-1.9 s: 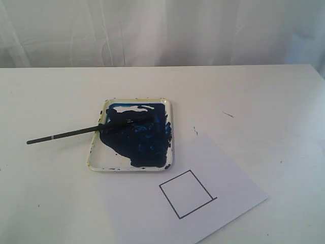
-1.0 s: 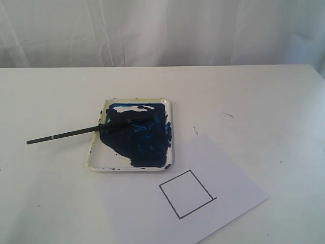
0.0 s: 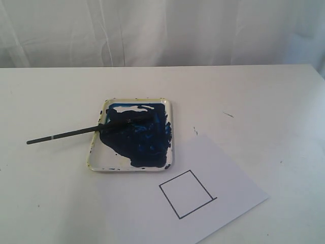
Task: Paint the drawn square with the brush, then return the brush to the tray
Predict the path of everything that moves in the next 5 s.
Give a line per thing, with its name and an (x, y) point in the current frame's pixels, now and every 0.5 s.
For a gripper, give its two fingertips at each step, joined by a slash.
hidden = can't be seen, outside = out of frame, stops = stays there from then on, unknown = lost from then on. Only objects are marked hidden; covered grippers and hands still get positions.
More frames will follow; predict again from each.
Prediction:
robot's left gripper: outside outside outside (8, 100)/(10, 100) (10, 104)/(12, 104) (10, 104)/(12, 104) (10, 104)/(12, 104) (10, 104)/(12, 104) (10, 104)/(12, 104) (19, 106)/(21, 106) (35, 120)/(53, 125)
robot's right gripper: outside outside (263, 82)/(289, 74) (235, 134)/(243, 111) (232, 156)/(236, 131) (233, 180)/(238, 155) (242, 186)/(249, 163) (241, 184)/(249, 161) (239, 188)/(247, 165) stops

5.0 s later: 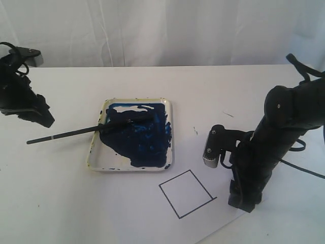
black paintbrush: (91, 130) (91, 130) (91, 130) (91, 129) (87, 124) (84, 120) (75, 117) (71, 131) (89, 145) (105, 151) (117, 150)
robot's left gripper: (35, 120)/(53, 125) (65, 122)/(74, 135) (79, 125)/(88, 138) (80, 130)/(88, 142) (82, 133)/(86, 139) (83, 134)/(85, 138) (63, 124)/(64, 130) (54, 129)/(55, 136) (84, 146)/(85, 155) (99, 154)/(100, 163) (109, 151)/(110, 161)

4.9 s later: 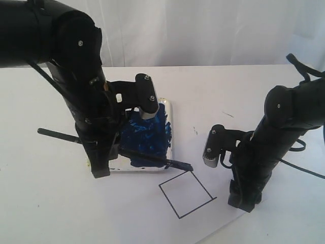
black paintbrush: (116, 149) (119, 155) (117, 156) (115, 158) (119, 158) (110, 162) (101, 166) (95, 166) (93, 165) (100, 163) (112, 159)
robot's left gripper: (108, 148)/(110, 157) (111, 154)/(113, 163) (113, 158)/(115, 167) (103, 156)/(105, 165) (110, 157)/(113, 166) (102, 164)/(104, 172) (90, 166)/(91, 175) (83, 163)/(84, 172) (82, 163)/(83, 172) (91, 164)/(92, 173) (105, 158)/(108, 167)

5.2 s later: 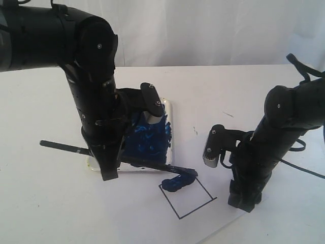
black paintbrush: (119, 158) (122, 161) (123, 169) (125, 173) (124, 172) (133, 177) (131, 180) (123, 182) (121, 176) (118, 177) (115, 175)
robot's left gripper: (110, 158)/(112, 167) (113, 161)/(116, 170) (111, 169)/(113, 178) (117, 175)/(119, 184) (110, 168)/(112, 177) (119, 177)/(121, 186) (116, 181)/(117, 190) (107, 182)/(107, 191) (109, 174)/(110, 183) (106, 177)/(107, 186) (104, 171)/(105, 180)

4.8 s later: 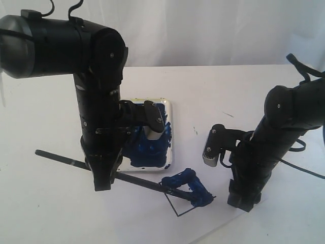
black paintbrush: (116, 175) (114, 175) (105, 178) (107, 175) (108, 173) (104, 172) (102, 172) (96, 167) (90, 161) (93, 166) (91, 164)
white paper with drawn square: (177, 190) (177, 190) (176, 187) (175, 184) stops
robot's left gripper: (105, 175)/(106, 184) (104, 173)/(105, 182) (91, 176)/(91, 185) (93, 176)/(94, 186) (102, 169)/(104, 178) (89, 173)/(91, 182) (100, 163)/(103, 172) (86, 171)/(87, 180) (79, 158)/(80, 168) (83, 164)/(85, 173) (82, 162)/(84, 172)

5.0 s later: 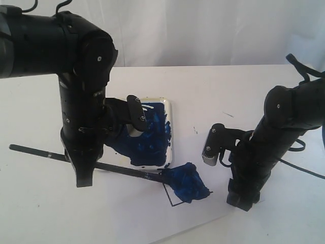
black paintbrush: (91, 164) (89, 168) (92, 175) (92, 172) (94, 173) (98, 178) (101, 179) (98, 179) (89, 174) (90, 169) (99, 168)
robot's left gripper: (82, 162)/(84, 172) (77, 166)/(78, 175) (80, 173)/(81, 182) (79, 171)/(79, 180) (86, 177)/(86, 187) (83, 172)/(84, 182) (90, 178)/(90, 188) (84, 178)/(84, 188) (81, 175)/(81, 185) (76, 164)/(77, 173) (83, 170)/(83, 180)

